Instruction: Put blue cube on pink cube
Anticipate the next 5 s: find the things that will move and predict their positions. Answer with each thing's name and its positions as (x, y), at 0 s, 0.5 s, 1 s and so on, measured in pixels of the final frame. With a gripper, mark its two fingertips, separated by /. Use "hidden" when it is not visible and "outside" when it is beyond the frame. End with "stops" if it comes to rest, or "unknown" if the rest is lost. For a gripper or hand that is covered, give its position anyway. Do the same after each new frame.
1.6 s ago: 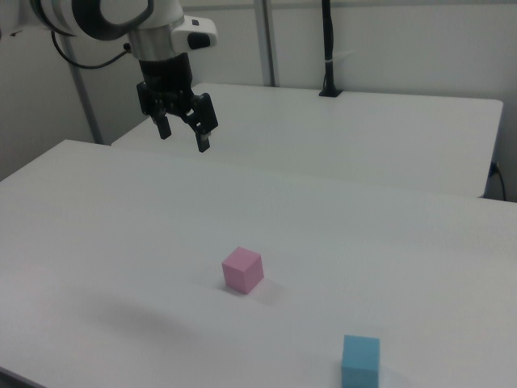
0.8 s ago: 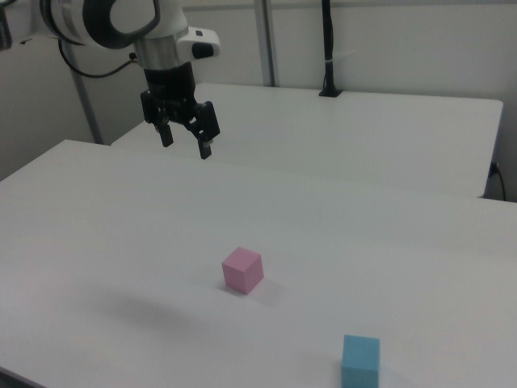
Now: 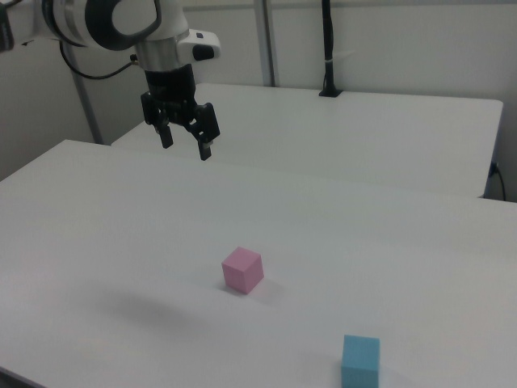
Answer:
gripper: (204, 158)/(169, 147) (194, 156)/(158, 147) (193, 159)/(158, 150) (193, 159)/(158, 150) (193, 159)/(158, 150) (193, 160)/(158, 151) (207, 162)/(172, 156) (264, 203)/(218, 199) (322, 265)/(274, 260) (366, 314)/(313, 313) (378, 348)/(325, 344)

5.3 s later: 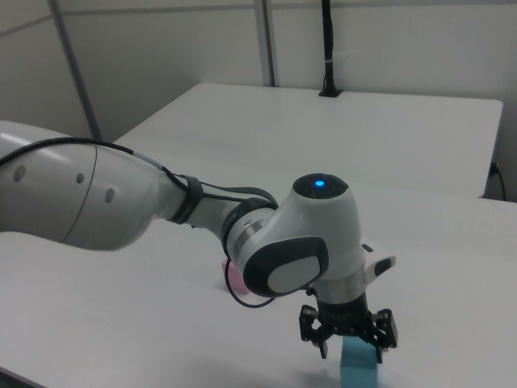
blue cube: (359, 364) (349, 356) (313, 294) (270, 221) (238, 184) (232, 196) (238, 220) (237, 236) (236, 248) stops
gripper: (379, 360)/(327, 356) (369, 358)/(336, 355) (341, 310)/(307, 305) (286, 218)/(255, 210) (244, 183)/(220, 173) (246, 194)/(226, 186) (253, 235)/(232, 229) (253, 252)/(233, 246) (245, 250)/(225, 244) (250, 247)/(220, 236) (246, 201)/(216, 189)

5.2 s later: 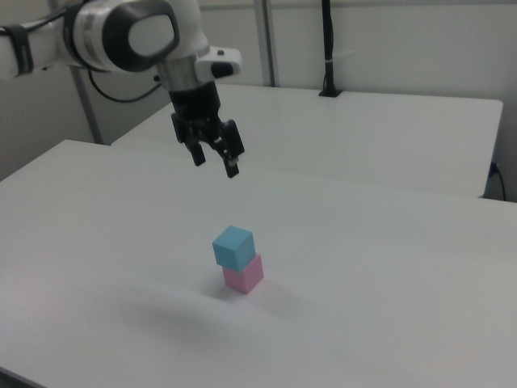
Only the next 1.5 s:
gripper: (232, 176)/(202, 165) (182, 144)/(149, 138) (183, 144)/(145, 142) (184, 145)/(146, 143)

